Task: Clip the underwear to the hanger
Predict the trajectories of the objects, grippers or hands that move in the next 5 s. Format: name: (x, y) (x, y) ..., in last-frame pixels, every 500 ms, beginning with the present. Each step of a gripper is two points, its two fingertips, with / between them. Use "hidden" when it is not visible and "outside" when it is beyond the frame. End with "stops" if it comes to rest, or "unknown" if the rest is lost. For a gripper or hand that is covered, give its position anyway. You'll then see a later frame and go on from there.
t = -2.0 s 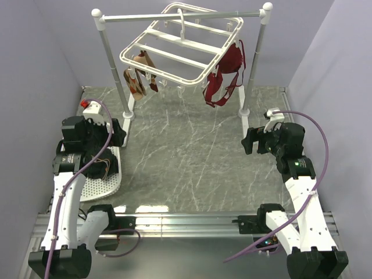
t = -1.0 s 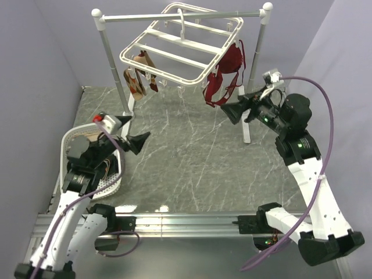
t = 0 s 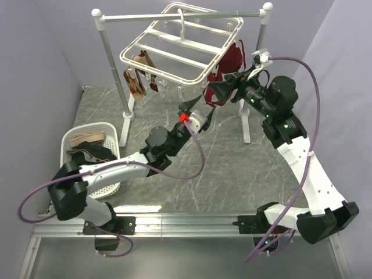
robot's left gripper: (202, 95)/(215, 106) (196, 86)/(210, 93) (195, 82)/(209, 89) (201, 83)/(207, 87) (202, 86)/(206, 89) (201, 85)/(205, 89) (203, 87)/(207, 91) (200, 85)/(209, 95) (200, 86)/(208, 94) (203, 90)/(203, 90) (203, 90)/(203, 90)
robot's right gripper: (209, 82)/(224, 76) (214, 78)/(228, 72) (217, 80)/(230, 75) (219, 81)/(229, 75) (210, 82)/(216, 78) (207, 86)/(213, 80) (203, 87)/(207, 82) (204, 84)/(204, 84) (202, 85)/(202, 85) (202, 87)/(203, 85) (205, 85)/(218, 84)

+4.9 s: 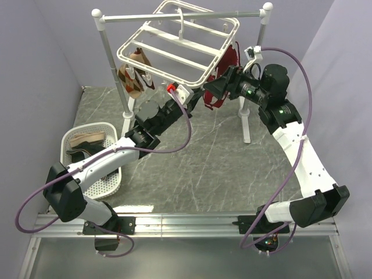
brown argyle socks: (135, 73) (141, 70) (141, 75) (137, 75) (145, 70) (144, 72) (143, 72) (144, 70) stops
robot's left gripper: (203, 90)/(203, 90) (201, 93)/(201, 94) (200, 93)/(201, 93) (201, 94)/(201, 94) (194, 93)/(206, 107) (156, 106)/(170, 123) (134, 134)/(147, 150) (107, 126)/(121, 141) (107, 150)/(107, 168) (112, 158)/(109, 175) (109, 154)/(108, 170)
robot's right gripper: (204, 84)/(216, 83) (201, 93)/(211, 93) (199, 90)/(204, 88) (200, 88)/(202, 87) (201, 86)/(201, 86) (202, 87)/(202, 87) (201, 88)/(201, 88) stops

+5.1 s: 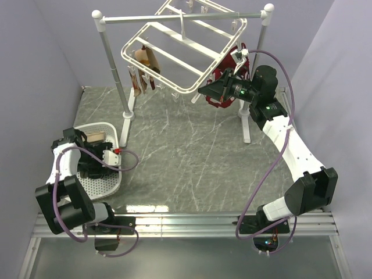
robot's left gripper: (108, 154)/(107, 170) (101, 153)/(101, 169) (112, 152)/(111, 167) (108, 156)/(106, 169) (111, 153)/(109, 167) (110, 161)/(110, 161) (100, 140)/(100, 140) (85, 150)/(85, 150) (98, 155)/(110, 157) (101, 150)/(107, 164) (102, 146)/(102, 162)

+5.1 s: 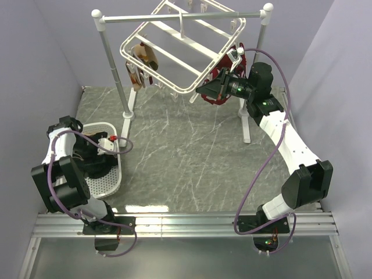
black underwear: (95, 162) (95, 162) (95, 162) (95, 162) (95, 162) (97, 162) (111, 157) (152, 153) (183, 148) (182, 138) (185, 135)
robot's left gripper: (103, 146)/(102, 162) (106, 147)/(105, 161) (106, 153)/(105, 159) (105, 158)/(104, 163) (107, 149)/(107, 149) (109, 153)/(109, 153) (125, 137)/(125, 137) (162, 134)/(162, 134) (187, 121)/(187, 121) (186, 117)/(186, 117) (187, 113)/(187, 113)

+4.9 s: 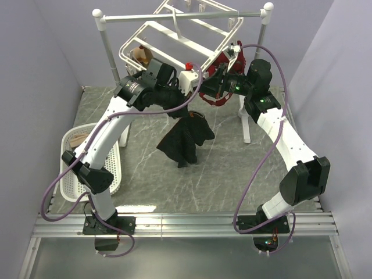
black underwear: (185, 137) (184, 132) (183, 130) (180, 128) (180, 127) (186, 126) (184, 128) (181, 126) (176, 124) (179, 126) (178, 127)
white clip hanger: (181, 41) (183, 38) (185, 37) (186, 35) (186, 35) (185, 36) (184, 37) (184, 38) stops
dark red bra: (223, 73) (227, 68) (229, 66) (231, 65) (231, 65) (230, 66) (228, 68) (227, 68) (226, 71) (224, 73) (223, 73)
brown argyle socks: (139, 67) (142, 65) (143, 64) (143, 63) (146, 63) (145, 63) (143, 65) (146, 65) (142, 65) stops
robot's left gripper: (187, 114)/(187, 114) (186, 109)/(186, 109) (185, 106)/(185, 106) (182, 101)/(182, 101) (183, 101)/(183, 101) (188, 101)/(188, 101) (186, 103)/(186, 103) (180, 100)/(180, 100) (177, 99)/(177, 99) (181, 102)/(181, 102) (181, 100)/(181, 100)

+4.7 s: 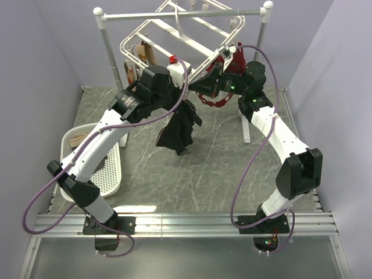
dark red bra: (223, 74) (223, 73) (224, 72) (226, 71) (229, 71) (230, 71) (224, 81) (221, 83) stops
brown argyle socks: (139, 65) (145, 62) (146, 62) (145, 63) (146, 61) (150, 58) (148, 60) (148, 61) (147, 60) (146, 58) (142, 60)
robot's left gripper: (181, 100)/(181, 100) (181, 100)/(181, 100) (182, 101)/(182, 101) (181, 101)/(181, 101) (177, 101)/(177, 101) (178, 102)/(178, 102) (174, 108)/(174, 108) (173, 97)/(173, 97) (175, 99)/(175, 99) stops
robot's right gripper: (188, 86)/(188, 86) (188, 86)/(188, 86) (188, 86)/(188, 86) (188, 86)/(188, 86) (188, 87)/(188, 87) (187, 88)/(187, 88) (183, 85)/(183, 85) (179, 86)/(179, 86) (178, 87)/(178, 87) (179, 90)/(179, 90) (179, 92)/(179, 89)

